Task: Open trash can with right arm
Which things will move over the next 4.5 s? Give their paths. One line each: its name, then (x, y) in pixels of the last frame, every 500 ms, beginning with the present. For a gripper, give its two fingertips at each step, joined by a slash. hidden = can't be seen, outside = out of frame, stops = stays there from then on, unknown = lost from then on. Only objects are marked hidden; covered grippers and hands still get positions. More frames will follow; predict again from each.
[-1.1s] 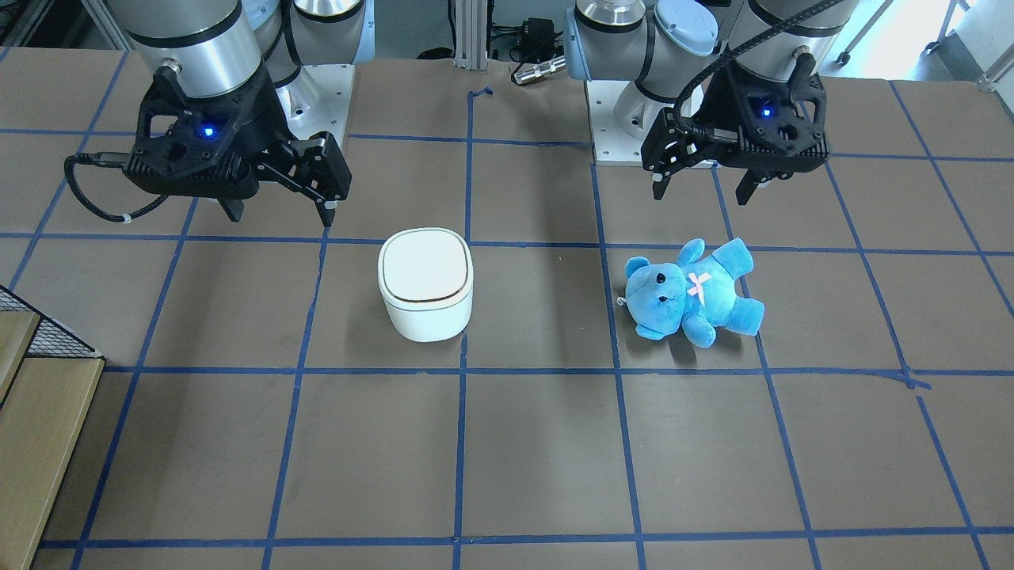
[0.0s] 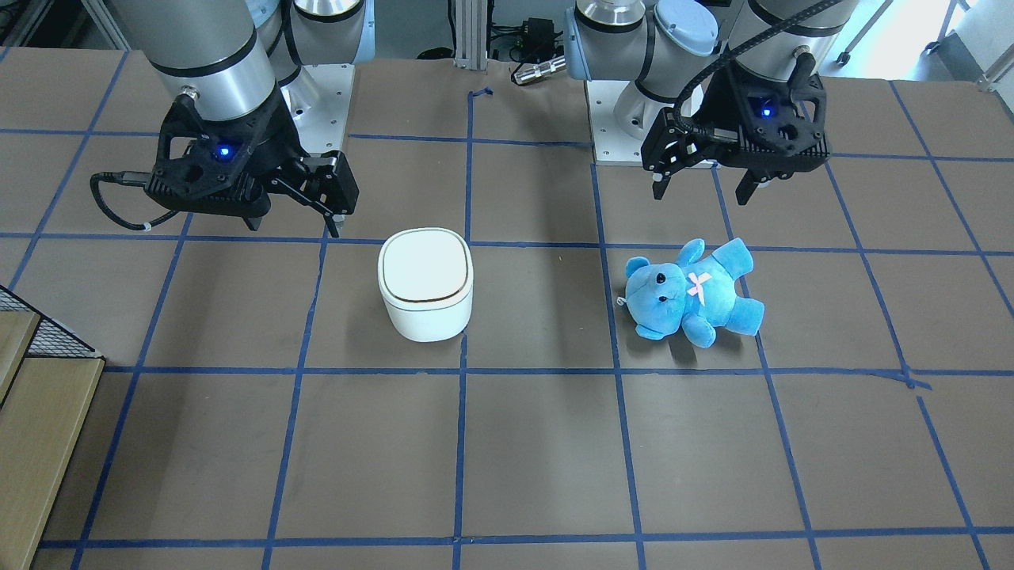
white trash can lid: (425, 264) (425, 264) (425, 264) (425, 264) (427, 262) (434, 254) (442, 246) stops
robot's right gripper: (335, 230)/(257, 222) (378, 236)/(360, 234) (399, 250)/(399, 250) (401, 255)/(401, 255) (401, 255)/(399, 255) (403, 242)/(354, 240) (319, 228)/(236, 228) (302, 225)/(217, 224) stops

